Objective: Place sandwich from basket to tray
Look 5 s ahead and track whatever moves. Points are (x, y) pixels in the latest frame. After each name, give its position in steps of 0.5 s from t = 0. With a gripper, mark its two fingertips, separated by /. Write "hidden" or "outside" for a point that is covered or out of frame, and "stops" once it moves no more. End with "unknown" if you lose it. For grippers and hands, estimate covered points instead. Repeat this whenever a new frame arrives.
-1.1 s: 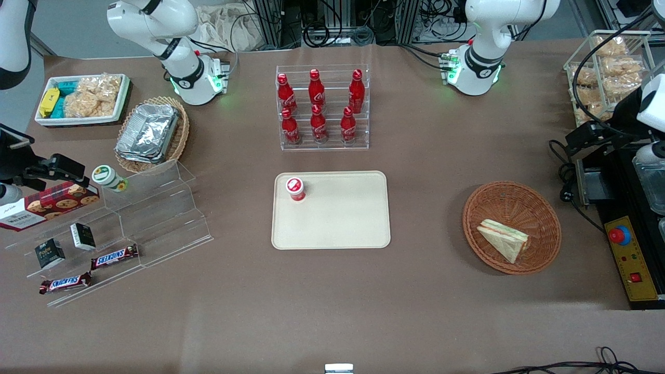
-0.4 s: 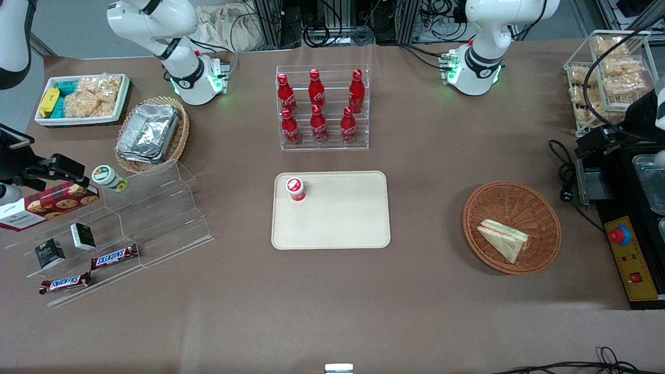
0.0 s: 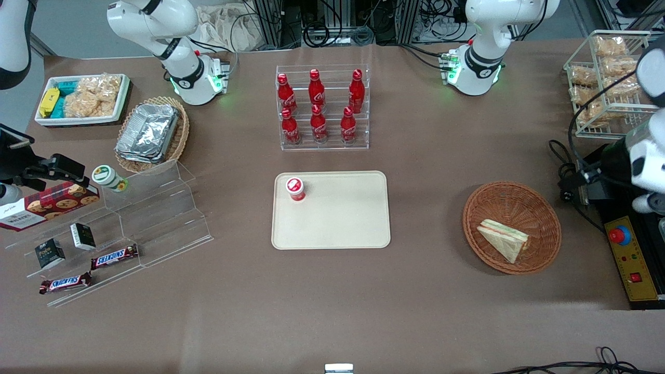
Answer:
wrapped triangular sandwich: (504, 240) (504, 240) (504, 240) (504, 240) (511, 234) (523, 206) (496, 168) hidden hidden hidden hidden
gripper: (565, 193)/(596, 178) (543, 236)/(565, 216) (526, 257)/(542, 235) (515, 260)/(528, 239) (520, 253)/(525, 246) (553, 220)/(558, 216) (516, 178)/(522, 176) (441, 162)/(446, 159) (387, 205)/(391, 203) (365, 213)/(369, 211) (361, 217)/(370, 214)

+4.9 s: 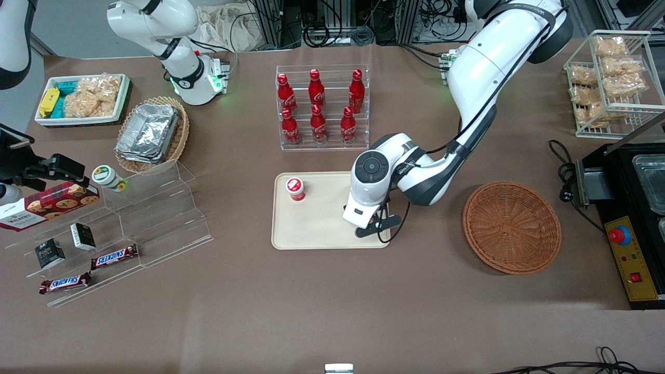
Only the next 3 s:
gripper: (362, 216)/(369, 214) (367, 229)/(391, 215) (438, 224)/(463, 199) (494, 219)/(523, 197) (546, 197)/(584, 182) (567, 171)/(609, 163) (566, 159)/(607, 153)

